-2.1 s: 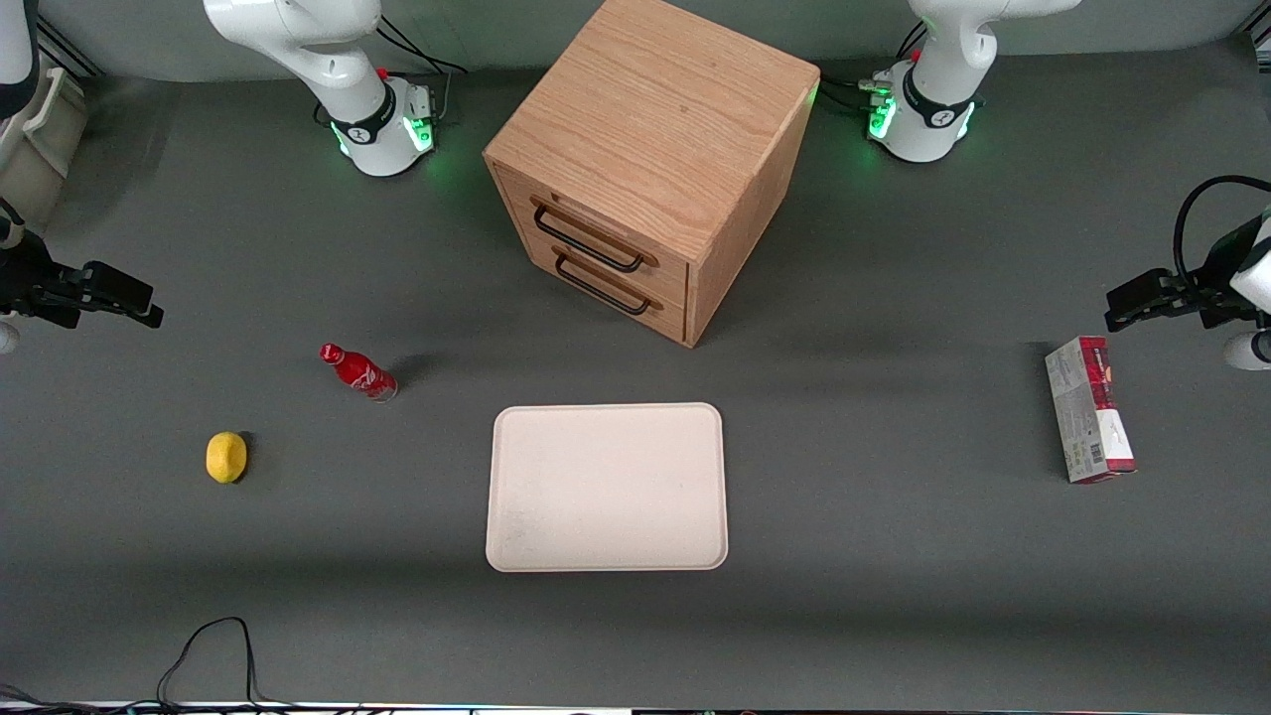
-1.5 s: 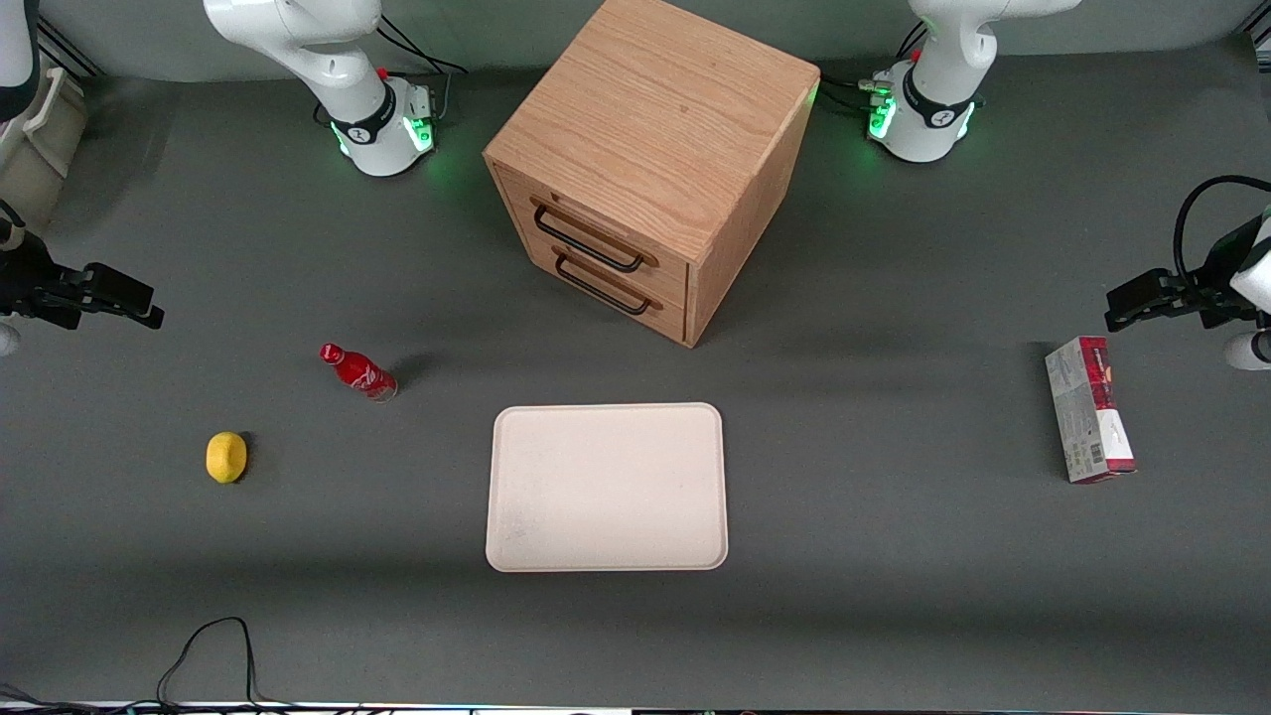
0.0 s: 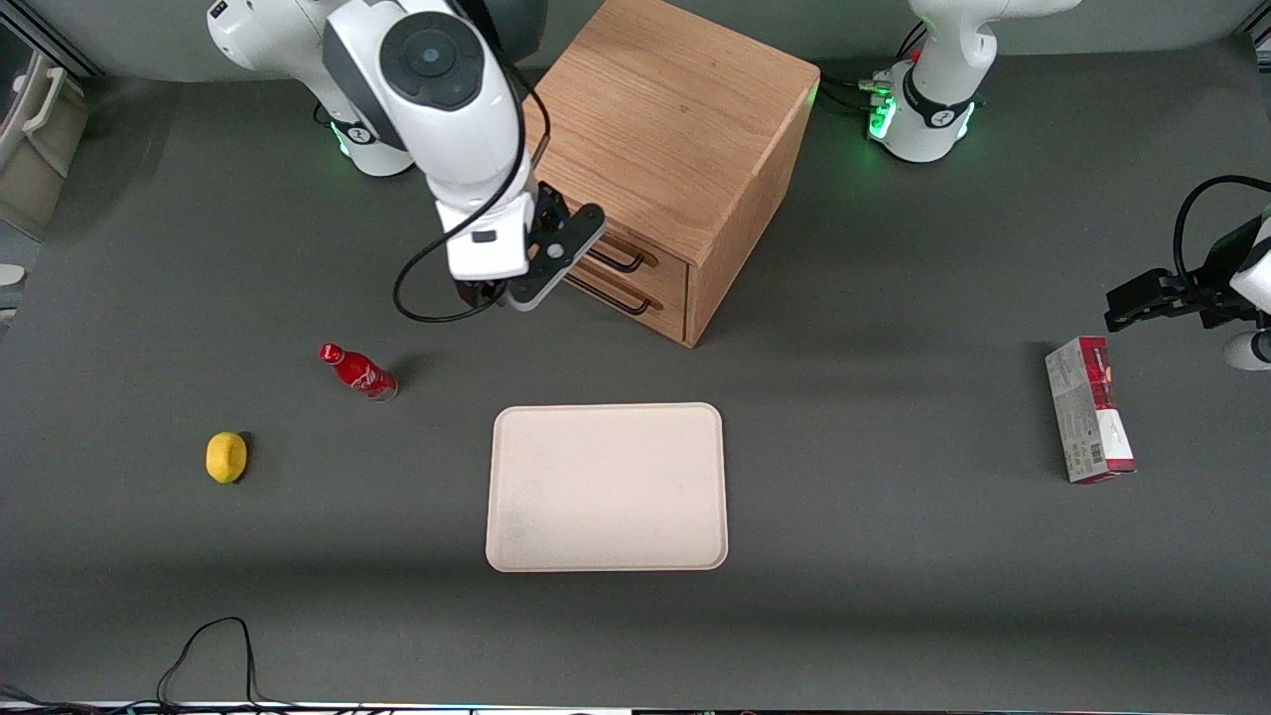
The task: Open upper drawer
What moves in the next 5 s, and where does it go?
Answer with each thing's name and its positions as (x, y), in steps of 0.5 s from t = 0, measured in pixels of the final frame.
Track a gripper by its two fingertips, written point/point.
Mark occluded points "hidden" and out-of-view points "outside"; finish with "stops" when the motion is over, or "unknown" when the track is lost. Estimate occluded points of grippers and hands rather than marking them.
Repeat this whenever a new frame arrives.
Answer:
wooden upper drawer with black handle: (647, 157) (647, 157) (647, 157) (647, 157) (647, 157) (647, 157) (647, 157) (647, 157) (647, 157) (641, 166) (625, 190)
gripper: (501, 299)/(549, 248) (524, 283)/(558, 226) (533, 280)/(563, 220) (545, 283)/(575, 225) (547, 298)/(577, 243) (547, 298)/(577, 244) (549, 298)/(578, 244) (552, 295)/(581, 241) (552, 301)/(581, 247) (551, 311)/(581, 258) (531, 336)/(564, 284)

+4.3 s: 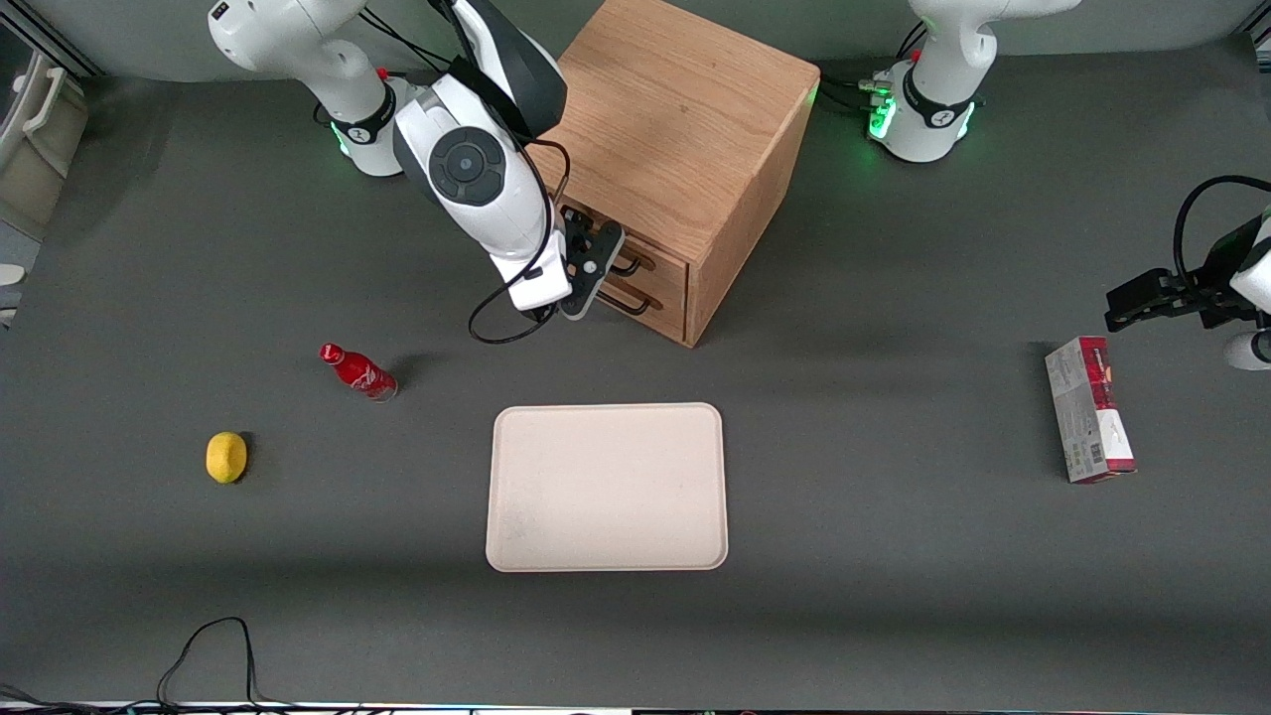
wooden upper drawer with black handle: (647, 157) (631, 181) (615, 205) (601, 226) (588, 245) (571, 270) (557, 291) stops
gripper: (553, 306)/(582, 253) (537, 326)/(569, 273) (523, 353)/(556, 301) (509, 380)/(544, 328) (493, 401)/(530, 349) (473, 421)/(512, 369) (452, 441)/(492, 389) (443, 451)/(483, 398) (433, 446)/(476, 389) (285, 416)/(354, 370) (166, 387)/(247, 371)

